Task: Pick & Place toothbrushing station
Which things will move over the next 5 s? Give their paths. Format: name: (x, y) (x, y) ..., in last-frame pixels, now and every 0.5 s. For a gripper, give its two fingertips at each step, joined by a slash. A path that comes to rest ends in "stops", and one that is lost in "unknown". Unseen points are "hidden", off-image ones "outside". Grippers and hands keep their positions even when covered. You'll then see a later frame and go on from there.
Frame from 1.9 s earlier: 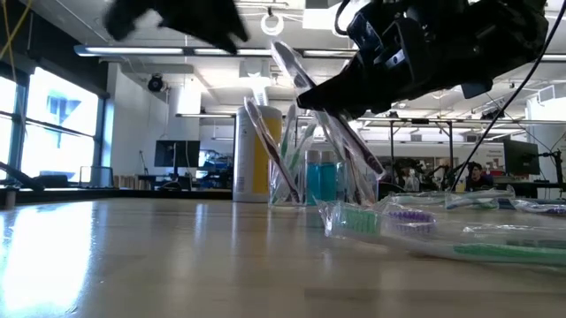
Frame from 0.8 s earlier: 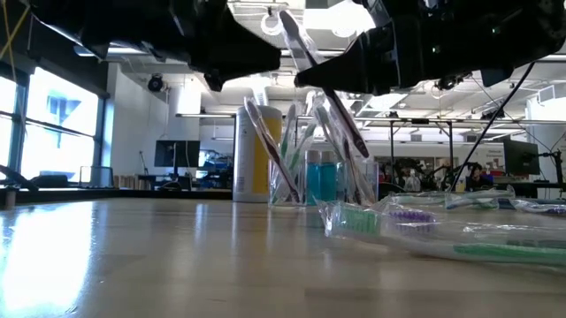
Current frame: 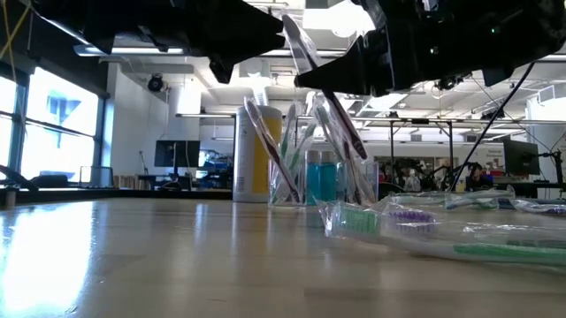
wrapped purple toothbrush: (324, 87) (324, 87) (325, 87) (325, 87) (322, 86) (309, 76) (294, 78) (280, 81) (273, 96) (272, 120) (273, 139)
robot's left gripper: (284, 40)/(283, 26) (291, 61)/(292, 50) (317, 50)/(320, 40) (317, 57)/(318, 54) (314, 54)/(314, 54) (301, 41)/(301, 41) (277, 38)/(277, 37) (277, 56)/(277, 56) (273, 69)/(273, 69) (274, 99)/(274, 99) (276, 116)/(277, 115)
robot's right gripper: (300, 81)/(300, 81) (300, 81)/(300, 81) (300, 83)/(300, 84) (300, 84)/(300, 84) (302, 88)/(302, 88) (312, 95)/(319, 90) (313, 91)/(318, 82) (312, 82)/(310, 75) stops

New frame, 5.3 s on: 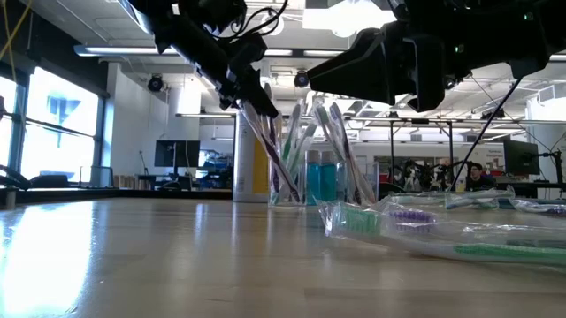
robot's left gripper: (275, 117)/(276, 116) (274, 119)/(276, 116) (270, 76)/(274, 72) (246, 26)/(246, 21) (236, 29)/(236, 23) (199, 66)/(197, 61) (187, 105)/(183, 102) (185, 121)/(180, 118) stops
robot's right gripper: (313, 84)/(310, 77) (313, 84)/(310, 77) (311, 81)/(308, 74) (324, 114)/(331, 111) (369, 68)/(377, 60) (430, 101)/(431, 113) (426, 133)/(435, 136) (426, 160)/(437, 162) (440, 205)/(450, 203) (436, 196)/(447, 194) (445, 188)/(455, 184)

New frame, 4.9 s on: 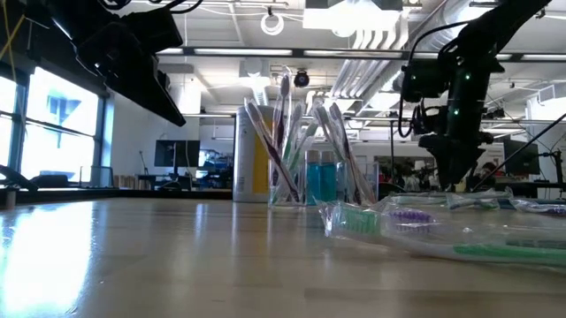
wrapped green toothbrush: (441, 200) (441, 200) (428, 171) (414, 143) (401, 115) (390, 95) (375, 90) (351, 108) (344, 128) (348, 147) (349, 149)
robot's left gripper: (184, 122)/(180, 119) (184, 123)/(179, 120) (177, 137)/(172, 135) (177, 139)/(173, 137) (178, 138)/(174, 135) (189, 125)/(184, 120) (208, 100)/(204, 93) (208, 101)/(204, 94) (208, 108)/(203, 102) (209, 119)/(204, 114) (208, 120)/(203, 114)
robot's right gripper: (443, 185)/(453, 181) (453, 208)/(463, 203) (457, 205)/(457, 205) (439, 173)/(439, 173) (393, 121)/(394, 122) (370, 93)/(370, 94) (366, 85)/(366, 86) (335, 104)/(335, 105) (334, 127)/(336, 129) (335, 149)/(339, 151) (341, 129)/(354, 127)

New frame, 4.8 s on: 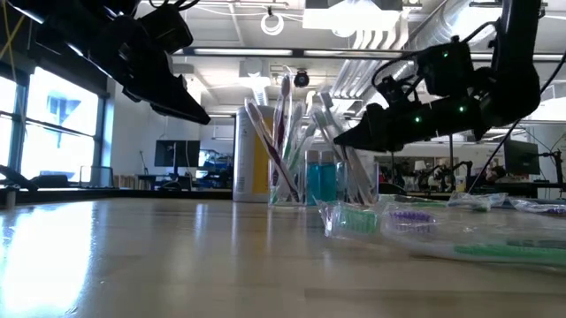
wrapped purple toothbrush: hidden hidden hidden hidden hidden hidden hidden (13, 248) (113, 79) (257, 55) (307, 71)
robot's left gripper: (208, 120)/(203, 114) (192, 116)/(182, 103) (69, 62)/(33, 22) outside outside outside outside outside (93, 85)/(92, 85) (235, 50)/(235, 50) (287, 42)/(287, 42)
robot's right gripper: (334, 141)/(342, 144) (349, 96)/(363, 93) (359, 60)/(371, 60) (356, 55)/(367, 55) (354, 57)/(365, 58) (354, 61)/(365, 62) (353, 59)/(362, 60) (351, 50)/(356, 54) (348, 25)/(351, 45) (339, 5)/(326, 45) (353, 9)/(334, 50)

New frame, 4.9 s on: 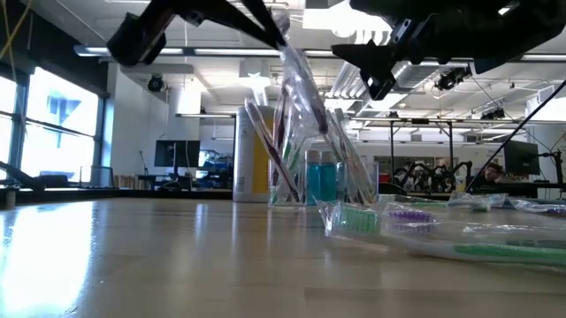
wrapped purple toothbrush: (301, 76) (333, 51) (330, 50) (309, 76) (303, 93) (332, 87) (361, 84) (358, 108) (355, 131) (355, 146) (356, 147)
robot's left gripper: (282, 47)/(282, 48) (302, 15)/(302, 15) (304, 17)/(304, 17) (308, 29)/(308, 29) (307, 28)/(300, 37) (245, 43)/(225, 58) (188, 101)/(159, 91) (222, 119)/(202, 111) (206, 130)/(185, 122) (198, 152)/(180, 141) (192, 181)/(174, 172)
robot's right gripper: (351, 8)/(333, 49) (314, 22)/(303, 58) outside/(287, 32) (296, 14)/(290, 25) (293, 27)/(292, 28) (312, 76)/(312, 76) (351, 57)/(352, 57) (345, 98)/(346, 98) (335, 128)/(337, 129) (345, 100)/(352, 108) (421, 110)/(429, 127)

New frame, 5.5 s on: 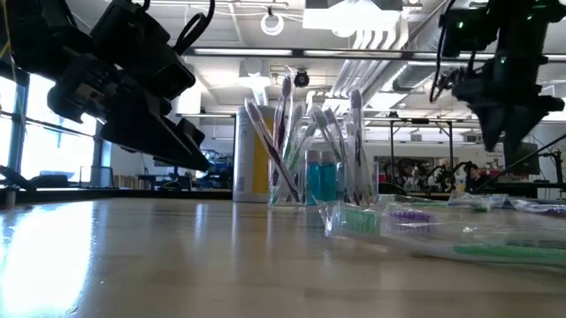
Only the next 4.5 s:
wrapped purple toothbrush: (542, 208) (542, 208) (542, 208) (543, 208) (544, 208) (537, 200) (520, 178) (436, 127) (307, 55) (279, 64)
robot's left gripper: (203, 167)/(185, 158) (196, 177)/(178, 169) (196, 178)/(177, 170) (195, 178)/(176, 170) (195, 178)/(176, 170) (195, 178)/(176, 170) (209, 158)/(191, 148) (231, 112)/(215, 99) (267, 46)/(254, 28) (273, 52)/(265, 35)
robot's right gripper: (488, 151)/(505, 152) (519, 179)/(541, 173) (537, 197)/(559, 187) (537, 211)/(560, 201) (529, 218)/(550, 210) (532, 217)/(533, 216) (496, 189)/(496, 189) (392, 91)/(392, 91) outside (283, 8)/(283, 8)

